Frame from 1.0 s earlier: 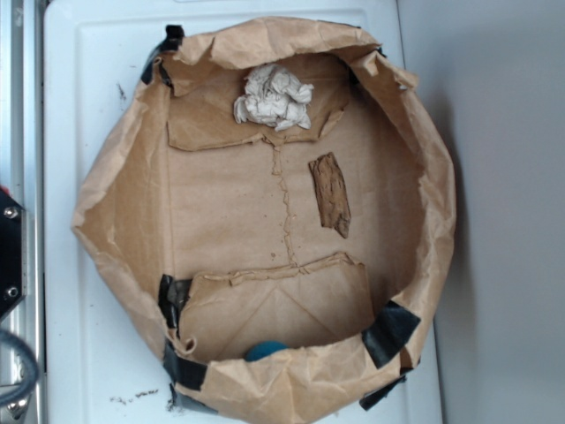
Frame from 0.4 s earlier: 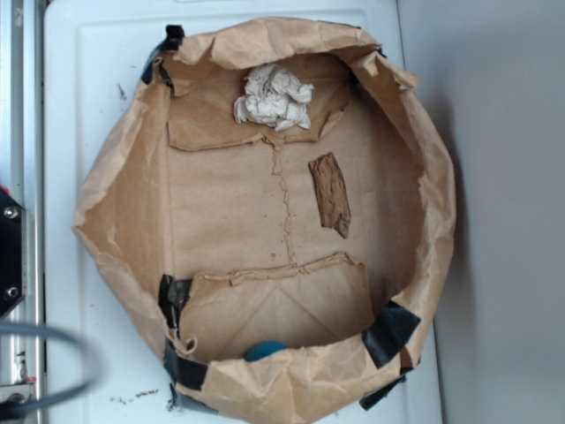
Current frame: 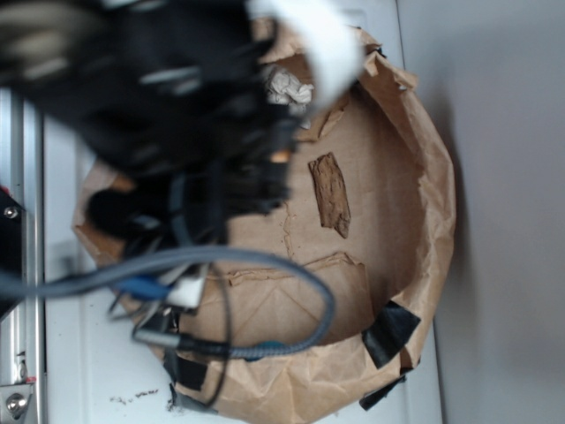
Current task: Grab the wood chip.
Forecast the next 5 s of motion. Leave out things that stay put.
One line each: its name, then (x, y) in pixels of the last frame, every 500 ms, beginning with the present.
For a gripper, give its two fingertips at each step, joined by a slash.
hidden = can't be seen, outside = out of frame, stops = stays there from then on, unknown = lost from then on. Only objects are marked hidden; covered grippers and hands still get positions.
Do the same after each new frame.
black robot gripper: (168, 221)/(260, 181) (216, 201)/(301, 160) (256, 190)/(327, 146) (289, 183)/(355, 141) (300, 192)/(364, 151) (311, 201)/(373, 161) (310, 200)/(372, 162) (303, 195)/(366, 162) (306, 199)/(365, 172) (310, 200)/(362, 177) (285, 193)/(352, 168)

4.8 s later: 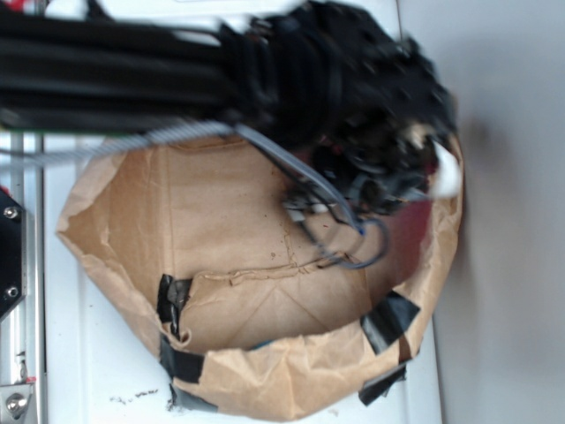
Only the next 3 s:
black robot gripper: (302, 194)/(358, 170) (260, 191)/(343, 164) (265, 185)/(349, 157) (288, 194)/(356, 165) (302, 194)/(340, 177) (271, 202)/(307, 184) (260, 194)/(298, 177)

